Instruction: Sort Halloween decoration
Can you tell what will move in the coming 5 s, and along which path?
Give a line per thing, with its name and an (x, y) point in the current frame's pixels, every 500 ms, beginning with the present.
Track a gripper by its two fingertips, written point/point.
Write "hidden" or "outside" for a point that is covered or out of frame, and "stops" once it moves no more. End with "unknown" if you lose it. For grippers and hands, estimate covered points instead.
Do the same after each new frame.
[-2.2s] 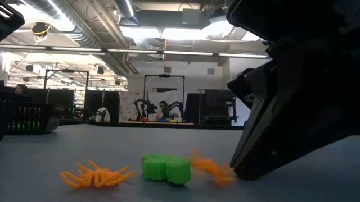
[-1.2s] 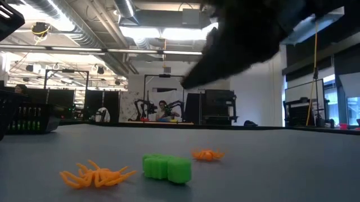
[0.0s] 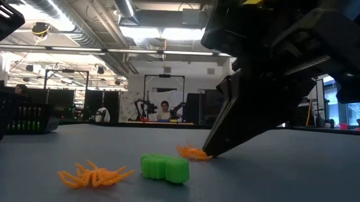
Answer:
orange toy spider: (194, 153) hidden hidden (93, 29) (97, 33) (100, 35) (101, 36) (100, 36) (100, 35) stops
robot's left gripper: outside outside outside outside (97, 16)/(94, 7) (108, 32)/(107, 24) (96, 49)/(97, 42) (96, 34)/(94, 24) (96, 28)/(94, 18) (97, 39)/(96, 30) (100, 44)/(99, 35)
robot's right gripper: (204, 158)/(204, 158) (116, 11)/(116, 11) (68, 2)/(68, 2) (106, 35)/(106, 35) (111, 34)/(111, 34) (113, 38)/(113, 38) (114, 38)/(114, 38) (114, 38)/(114, 38) (114, 37)/(114, 37) (113, 35)/(113, 35) (111, 33)/(111, 33)

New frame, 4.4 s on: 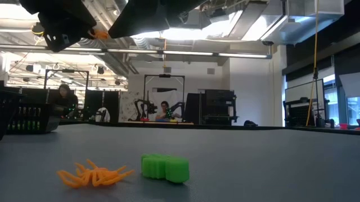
orange toy spider: (100, 34) (98, 34) (96, 34) (97, 35) (52, 37) hidden hidden hidden hidden hidden hidden
green plastic toy: (165, 168) (165, 168) (165, 168) (165, 168) (165, 168) (165, 168) (165, 168) (165, 168) (160, 168) (152, 168) (145, 169)
orange toy spider: (96, 175) (96, 175) (96, 175) (96, 175) (96, 175) (96, 175) (96, 175) (96, 175) (96, 175) (71, 183) (45, 191)
robot's left gripper: (96, 35)/(95, 26) (101, 44)/(100, 35) (101, 44)/(100, 35) (101, 40)/(100, 39) (63, 43)/(63, 43) outside outside outside outside outside outside
robot's right gripper: (113, 37)/(113, 37) (111, 33)/(111, 33) (109, 33)/(109, 33) (110, 33)/(110, 33) (105, 32)/(115, 32) (102, 32)/(118, 31) (93, 27)/(110, 30) (98, 94)/(117, 100) (164, 176)/(167, 156) (169, 171)/(171, 156) (185, 171)/(185, 170)

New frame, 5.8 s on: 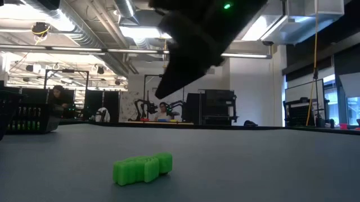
green plastic toy: (142, 169) (142, 169) (142, 169) (142, 169) (142, 169) (143, 154) (100, 152) (100, 152) (106, 126) (116, 83) (121, 56)
robot's left gripper: outside outside (77, 0)/outside outside outside outside (88, 10)/outside (88, 14)/(83, 5) (88, 16)/(83, 6) (95, 23)/(93, 13) (114, 40)/(113, 32)
robot's right gripper: (160, 97)/(160, 97) (143, 86)/(143, 86) (134, 88)/(134, 88) (163, 106)/(153, 110) (163, 184)/(154, 166) (163, 156)/(162, 154) (150, 78)/(150, 78) (104, 152)/(112, 144) (108, 163)/(109, 162) (130, 79)/(131, 78) (125, 59)/(127, 58)

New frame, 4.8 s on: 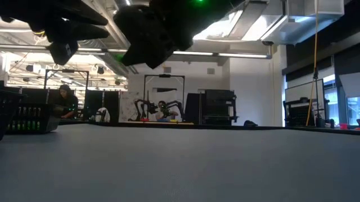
green plastic toy: (121, 57) (120, 54) (118, 54) (115, 54) hidden hidden hidden hidden hidden (76, 79) (44, 86)
robot's left gripper: (107, 33)/(106, 24) (116, 49)/(115, 41) (115, 49)/(114, 40) (115, 49)/(114, 41) (110, 59)/(110, 52) (112, 55)/(112, 47) (112, 53)/(112, 45) (112, 53)/(111, 46) (112, 50)/(112, 50) (76, 76)/(76, 76) (35, 87)/(34, 87)
robot's right gripper: (127, 63)/(130, 62) (126, 59)/(128, 58) (125, 60)/(127, 59) (120, 57)/(122, 56) (119, 55)/(122, 54) (113, 51)/(116, 50) (115, 54)/(117, 53) (114, 55)/(116, 54) (108, 62)/(118, 58) (111, 61)/(127, 53) (111, 61)/(127, 53)

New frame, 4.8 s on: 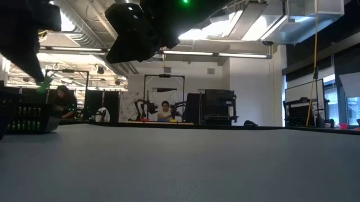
robot's left gripper: (42, 81)/(42, 81) (39, 86)/(38, 85) (72, 10)/(69, 4) outside outside outside outside outside outside outside (67, 197)/outside
robot's right gripper: (111, 61)/(127, 53) (108, 57)/(125, 50) outside/(55, 24) outside/(16, 102) outside/(13, 153) outside (56, 76)/(75, 77) (152, 5)/(152, 10) outside outside outside

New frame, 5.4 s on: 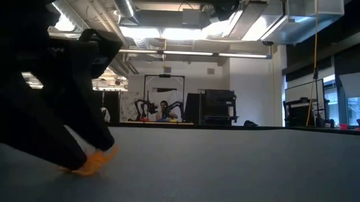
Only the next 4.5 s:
orange toy spider: (90, 163) (88, 166) (104, 163) (110, 165) (116, 150) (35, 3) hidden hidden hidden hidden
robot's left gripper: (106, 153)/(83, 169) (101, 144)/(57, 166) (114, 146)/(81, 164) (109, 166)/(86, 180) (103, 171)/(102, 171) (29, 13)/(29, 13) outside outside outside outside
robot's right gripper: outside outside outside/(160, 8) (157, 3)/(158, 12) (157, 3)/(158, 12) (157, 3)/(158, 12) (156, 3)/(158, 12) outside (257, 28)/(255, 33) (253, 31)/(253, 32)

